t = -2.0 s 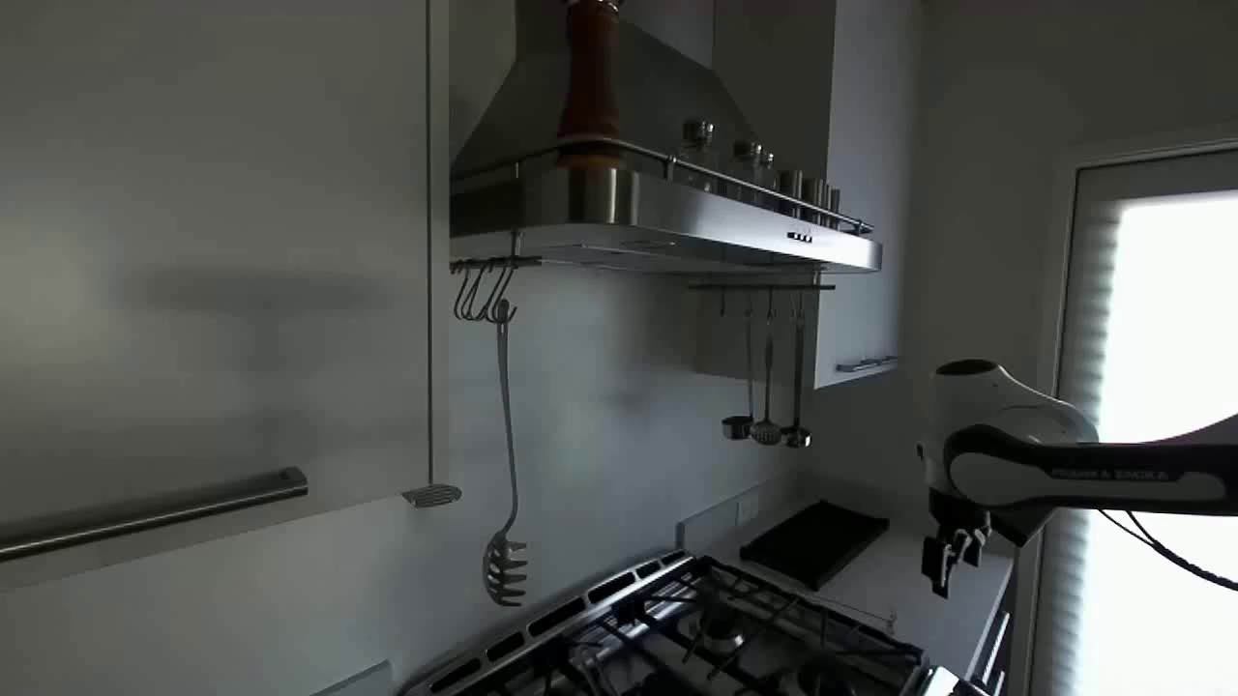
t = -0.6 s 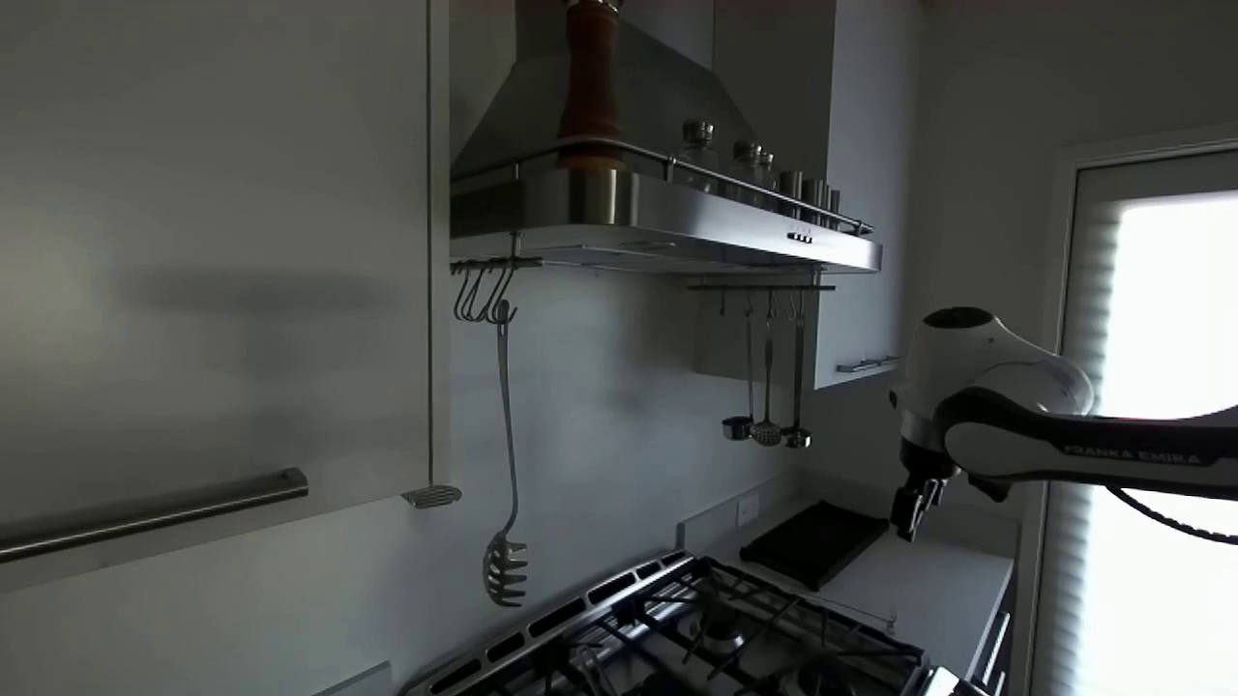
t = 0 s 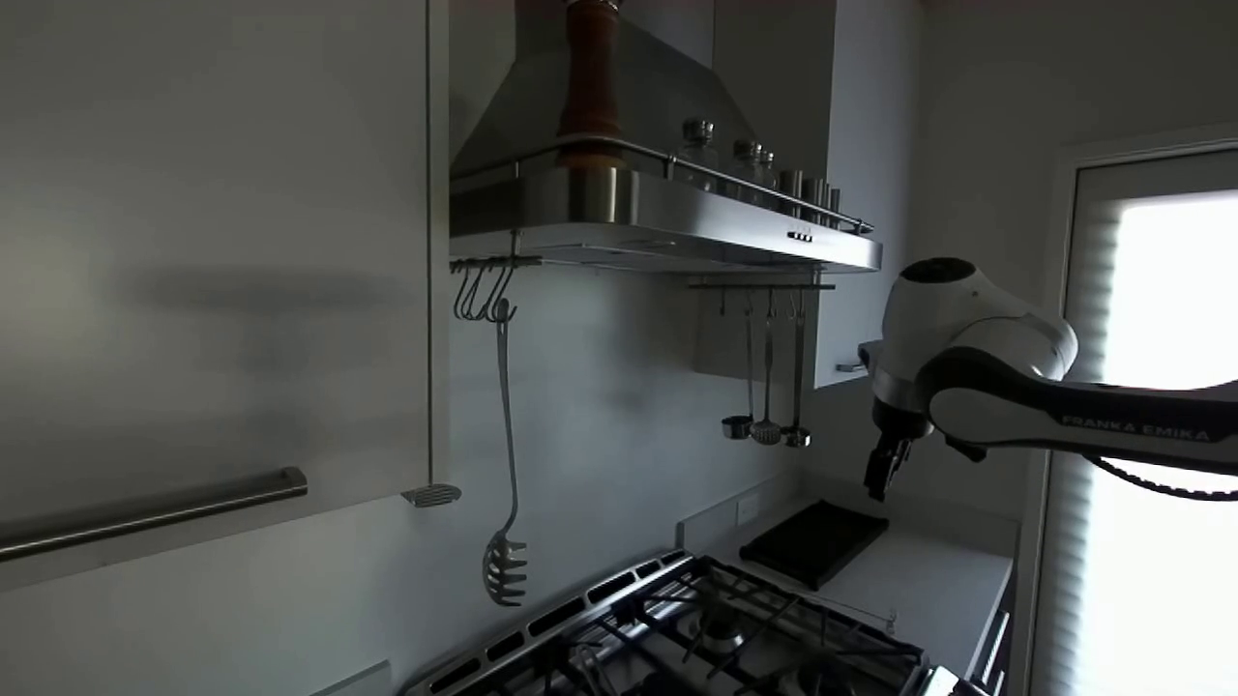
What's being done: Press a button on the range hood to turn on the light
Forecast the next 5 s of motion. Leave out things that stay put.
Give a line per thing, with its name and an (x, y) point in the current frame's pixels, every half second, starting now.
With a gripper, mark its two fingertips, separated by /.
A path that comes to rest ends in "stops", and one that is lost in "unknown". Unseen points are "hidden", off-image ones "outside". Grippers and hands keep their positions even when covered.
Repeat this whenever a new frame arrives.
gripper: (898, 458)/(877, 495) (871, 420)/(845, 452) (872, 396)/(840, 420) (868, 368)/(834, 392) (864, 362)/(831, 385) (872, 311)/(838, 328) (841, 274)/(826, 279) (811, 246)/(810, 247) (797, 235)/(796, 236) stops

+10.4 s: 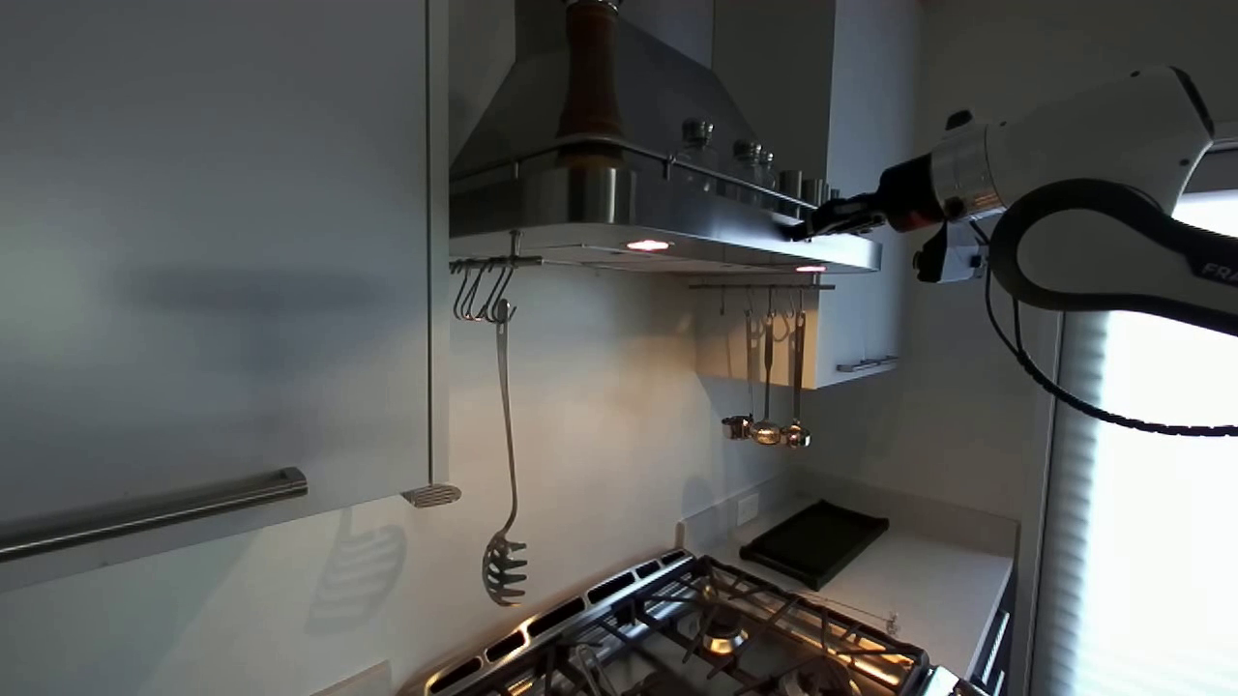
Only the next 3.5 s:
gripper: (792, 236)/(792, 236) (793, 238)/(793, 238) (795, 237)/(795, 237) (823, 237)/(818, 237) (866, 253)/(840, 255) (908, 283)/(871, 287) (908, 320)/(874, 321) (888, 378)/(854, 380)

